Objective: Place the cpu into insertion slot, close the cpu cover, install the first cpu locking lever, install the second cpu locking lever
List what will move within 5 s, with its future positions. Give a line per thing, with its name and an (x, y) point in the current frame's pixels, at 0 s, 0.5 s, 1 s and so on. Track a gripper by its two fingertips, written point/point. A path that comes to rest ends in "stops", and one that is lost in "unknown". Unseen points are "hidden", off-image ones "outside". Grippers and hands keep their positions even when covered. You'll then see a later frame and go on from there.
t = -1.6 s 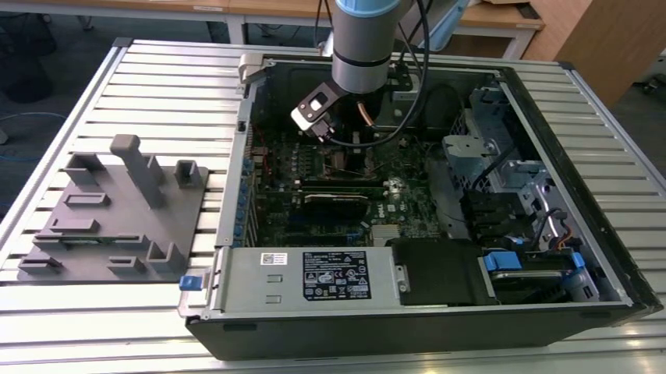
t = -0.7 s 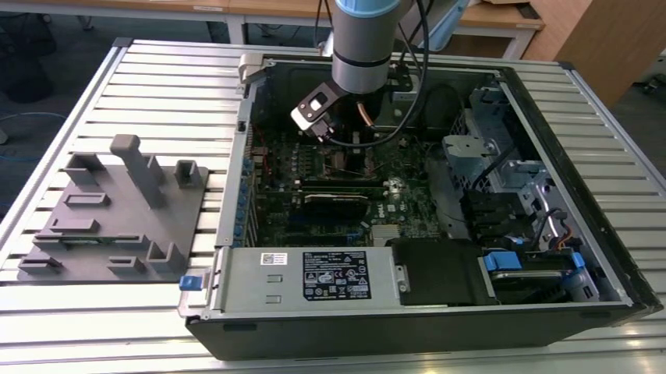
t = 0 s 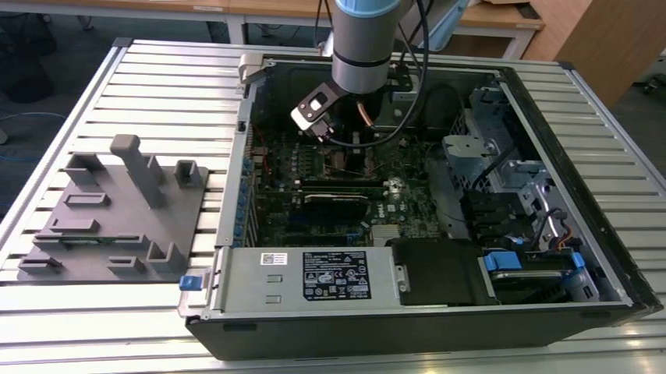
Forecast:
gripper: (350, 174)/(349, 155) (350, 175)/(349, 153) (350, 175)/(349, 153) (351, 173)/(349, 151) (351, 170)/(349, 148) (351, 170)/(349, 148) (351, 168)/(349, 152) (350, 165)/(350, 156) stops

